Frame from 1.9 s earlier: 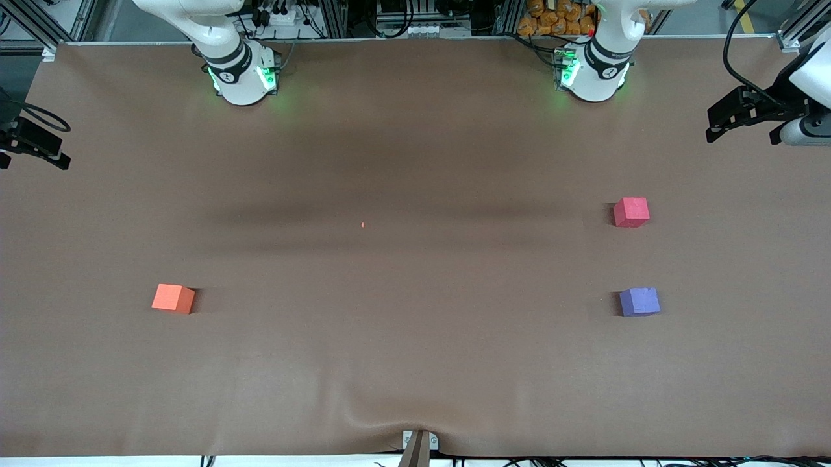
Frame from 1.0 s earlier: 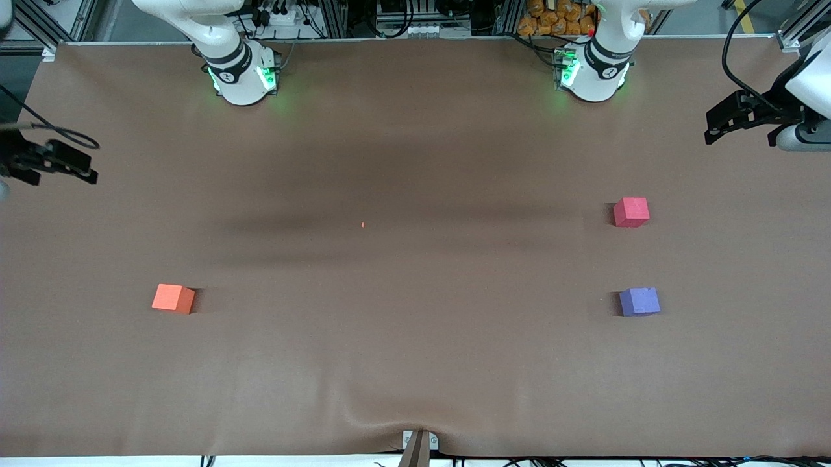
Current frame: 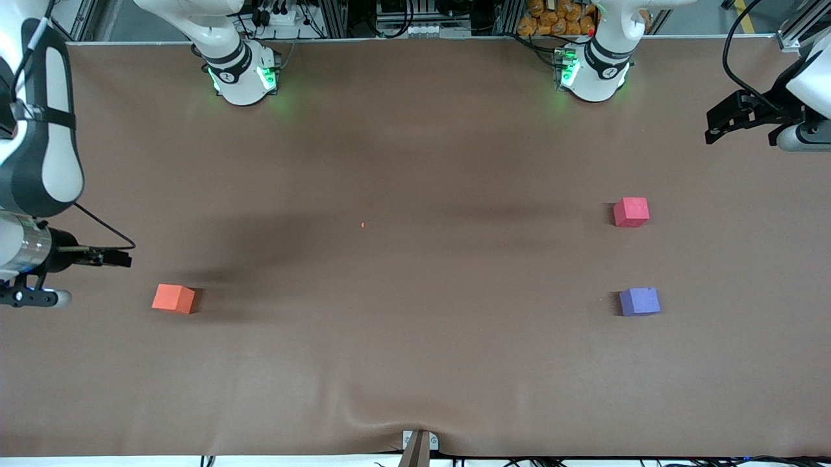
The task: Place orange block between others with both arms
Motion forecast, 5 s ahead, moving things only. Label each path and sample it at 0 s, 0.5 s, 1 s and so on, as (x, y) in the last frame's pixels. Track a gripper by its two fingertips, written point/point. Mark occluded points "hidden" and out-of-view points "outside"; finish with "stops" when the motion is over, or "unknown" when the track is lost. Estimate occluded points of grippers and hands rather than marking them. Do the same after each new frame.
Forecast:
orange block: (174, 298) (174, 298) (174, 298) (174, 298) (174, 298) (182, 301) (200, 295) (225, 274) (242, 271) (319, 256) (374, 248)
robot's right gripper: (84, 259)/(127, 262) (115, 289)/(154, 291) (141, 290)/(177, 292) (145, 292)/(180, 294) (148, 293)/(181, 299) (161, 296)/(182, 301) (188, 293)/(209, 298) (215, 271)/(235, 276) (232, 268)/(252, 273) (312, 250)/(332, 253) (363, 247)/(383, 249)

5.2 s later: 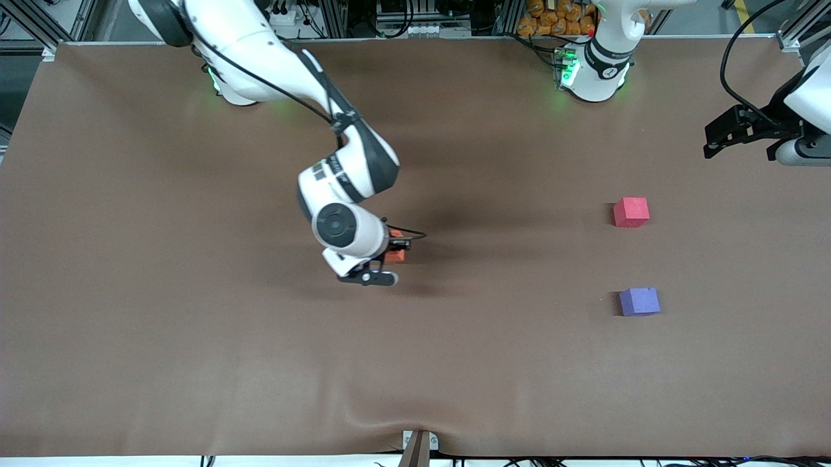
orange block: (391, 246) (411, 241) stops
robot's left gripper: (708, 154)/(766, 155) (699, 158)/(755, 160) (689, 163)/(744, 166) (654, 165)/(709, 172) (566, 186)/(616, 192) (475, 194)/(520, 194) (434, 225)/(475, 224) (407, 231)/(444, 232) (395, 229)/(430, 230) stops
robot's right gripper: (378, 245)/(398, 246) (401, 237)/(420, 237) (388, 234)/(422, 235) (312, 247)/(352, 250) (199, 268)/(242, 266) (153, 263)/(195, 256) (99, 236)/(144, 228) (36, 209)/(86, 204) (14, 200)/(67, 195) (4, 190)/(59, 186) (8, 180)/(61, 175)

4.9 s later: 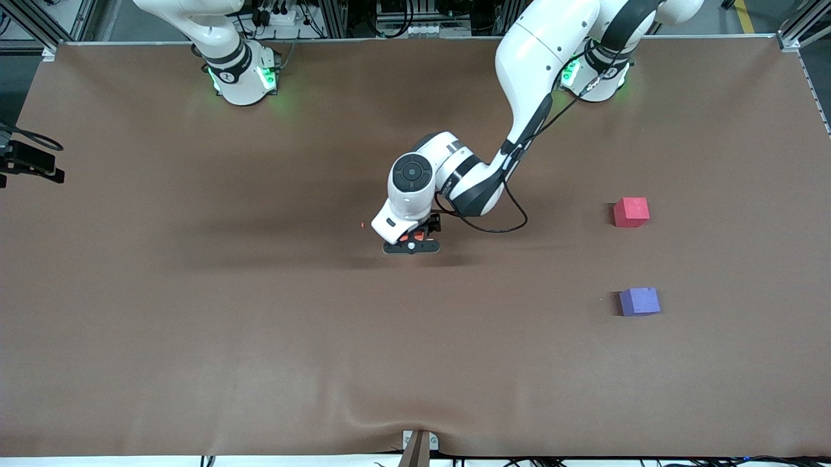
orange block: (410, 237) (410, 237) (437, 248) (537, 250) (597, 254) (617, 258) (634, 259) stops
robot's left gripper: (391, 232)/(425, 231) (398, 235)/(418, 234) (420, 246)/(440, 244) (526, 247)/(549, 244) (612, 255)/(633, 254) (623, 259)/(643, 258) (626, 257)/(645, 256) (625, 256)/(644, 255) (623, 256)/(645, 255) (619, 259)/(654, 258) (643, 268)/(682, 266)
robot's right gripper: (8, 182)/(61, 178) (2, 162)/(57, 157) stops

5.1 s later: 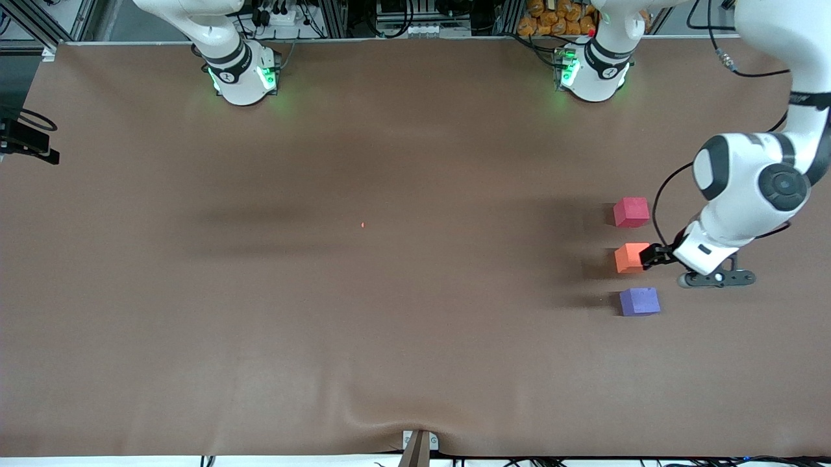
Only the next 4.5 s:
robot's left gripper: (647, 267)/(687, 265) (683, 254)/(730, 251) (695, 218)/(748, 218) (711, 182)/(769, 182) (693, 153)/(751, 154) (719, 146)/(777, 146) (722, 147)/(779, 145) (724, 147)/(782, 145) stops

